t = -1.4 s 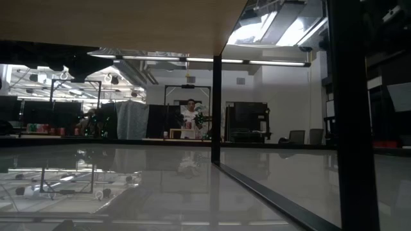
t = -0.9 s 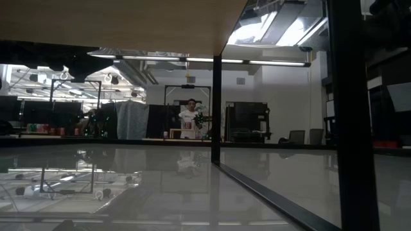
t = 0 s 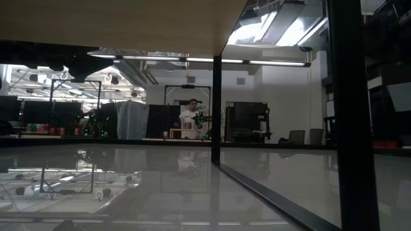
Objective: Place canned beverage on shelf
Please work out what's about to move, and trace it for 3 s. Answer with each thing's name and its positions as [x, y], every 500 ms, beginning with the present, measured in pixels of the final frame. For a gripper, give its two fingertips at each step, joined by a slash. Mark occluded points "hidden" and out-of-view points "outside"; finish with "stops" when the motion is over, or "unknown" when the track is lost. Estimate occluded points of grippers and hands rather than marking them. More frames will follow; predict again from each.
black robot gripper: [352, 50]/[354, 39] [331, 58]/[335, 65] [319, 63]/[323, 81] stops

